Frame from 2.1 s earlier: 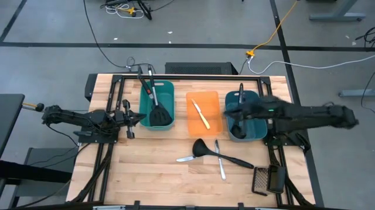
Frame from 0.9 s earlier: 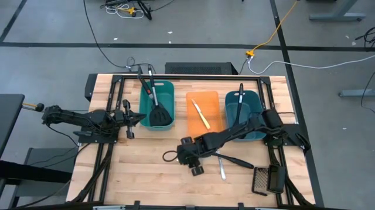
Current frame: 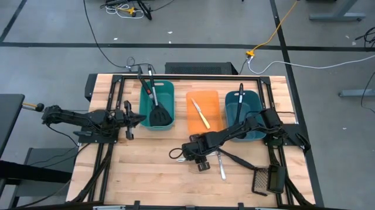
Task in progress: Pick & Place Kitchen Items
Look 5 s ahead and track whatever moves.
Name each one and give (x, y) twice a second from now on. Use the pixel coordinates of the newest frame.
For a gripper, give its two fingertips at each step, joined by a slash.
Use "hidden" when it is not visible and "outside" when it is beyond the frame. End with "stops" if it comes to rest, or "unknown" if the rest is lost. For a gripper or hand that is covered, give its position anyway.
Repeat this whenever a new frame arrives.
silver table knife: (197, 157) (199, 157) (196, 157) (192, 160) (188, 159) (186, 159) stops
black ladle: (224, 153) (224, 153) (224, 153) (220, 152) (218, 151) stops
green plastic bin: (156, 105) (156, 105) (156, 105) (156, 105) (155, 106) (154, 108) (153, 112) (152, 113) (152, 113) (152, 112) (151, 107)
spatula with steel neck: (155, 99) (155, 99) (155, 99) (155, 99) (153, 99) (151, 101) (149, 104) (148, 106) (148, 106) (148, 105) (148, 101)
black spatula with red mark: (154, 101) (154, 101) (154, 101) (154, 101) (153, 103) (151, 105) (149, 108) (148, 110) (148, 110) (148, 109) (148, 105)
robot's left gripper: (147, 116)/(147, 117) (147, 117)/(147, 118) (147, 117)/(147, 118) (148, 122)/(148, 122) (154, 134)/(154, 135) (165, 147)/(165, 147) (161, 138)/(161, 138) (159, 134)/(159, 137) (155, 131)/(157, 140) (154, 128)/(154, 134) (152, 126)/(152, 127)
robot's right gripper: (196, 160)/(194, 154) (201, 160)/(199, 155) (199, 160)/(199, 159) (193, 163)/(193, 162) (187, 162)/(187, 160) (185, 159)/(185, 157) (186, 159)/(185, 157) stops

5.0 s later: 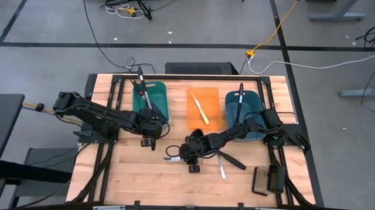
robot's left gripper: (152, 126)/(152, 127) (154, 122)/(155, 124) (166, 132)/(166, 137) (168, 156)/(168, 156) (166, 160)/(166, 160) stops
robot's right gripper: (184, 162)/(183, 157) (184, 162)/(183, 157) (185, 164)/(184, 159) (192, 166)/(192, 160) (198, 162)/(198, 156) (200, 161)/(200, 156) (201, 161)/(200, 156) (201, 161)/(200, 156) (203, 162)/(202, 156) stops

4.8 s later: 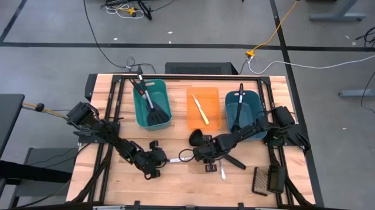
silver table knife: (185, 159) (185, 159) (185, 158) (185, 158) (185, 158) (185, 159) (186, 159) (186, 158) (184, 158) (194, 147) (207, 133)
robot's left gripper: (163, 160)/(163, 160) (163, 161)/(163, 161) (167, 160)/(167, 160) (166, 158)/(166, 158) (165, 159)/(165, 159) (165, 159)/(165, 159) (165, 158)/(165, 158) (163, 154)/(163, 155) (164, 154)/(164, 155) (159, 146)/(159, 146) (155, 144)/(155, 144)
robot's right gripper: (204, 160)/(203, 155) (204, 160)/(204, 155) (204, 160)/(204, 156) (204, 160)/(204, 156) (204, 160)/(203, 156) (204, 158)/(203, 155) (203, 157)/(203, 155) (203, 157)/(202, 154) (200, 158)/(199, 155) (205, 160)/(204, 157) (203, 152)/(202, 149)

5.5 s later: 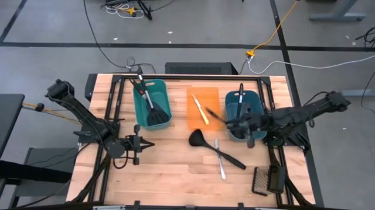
silver table knife: (220, 118) (226, 108) (212, 93) (207, 102) (206, 107) (205, 107) stops
robot's right gripper: (228, 127)/(227, 123) (233, 121)/(233, 118) (225, 110)/(226, 108) (219, 114)/(221, 112) (215, 115)/(218, 113) (213, 115)/(216, 113) (211, 118)/(213, 116) (210, 118)/(213, 115) (200, 104)/(202, 100) (224, 118)/(225, 117) (233, 132)/(233, 132)

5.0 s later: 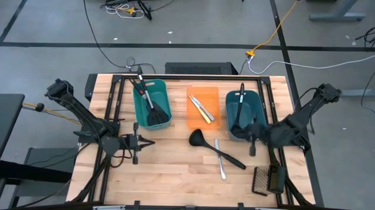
robot's left gripper: (155, 143)/(155, 144) (144, 124)/(144, 124) (146, 127)/(146, 127) (146, 128)/(146, 129) stops
robot's right gripper: (233, 132)/(233, 132) (242, 125)/(242, 125) (241, 128)/(241, 128) (222, 148)/(223, 146) (217, 153)/(219, 147) (216, 152)/(219, 146) (214, 152)/(217, 146) (214, 151)/(216, 145) (214, 152)/(217, 147) (214, 151)/(215, 149) (208, 153)/(208, 151)

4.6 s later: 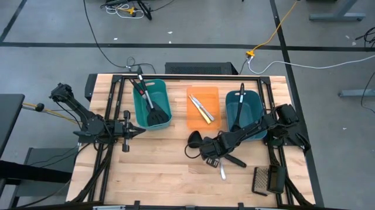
black ladle: (214, 151) (209, 144) (209, 136) (232, 120) (250, 104) (258, 87) (265, 86) (265, 93) (261, 100) (256, 104) (252, 108)
robot's right gripper: (213, 152)/(214, 150) (205, 154)/(205, 152) (210, 138)/(211, 135) (238, 120)/(238, 118) (243, 116)/(243, 114) (258, 83)/(260, 80) (263, 87)/(263, 85) (262, 92)/(261, 90) (260, 103)/(259, 102) (255, 105)/(253, 104) (251, 110)/(249, 109)

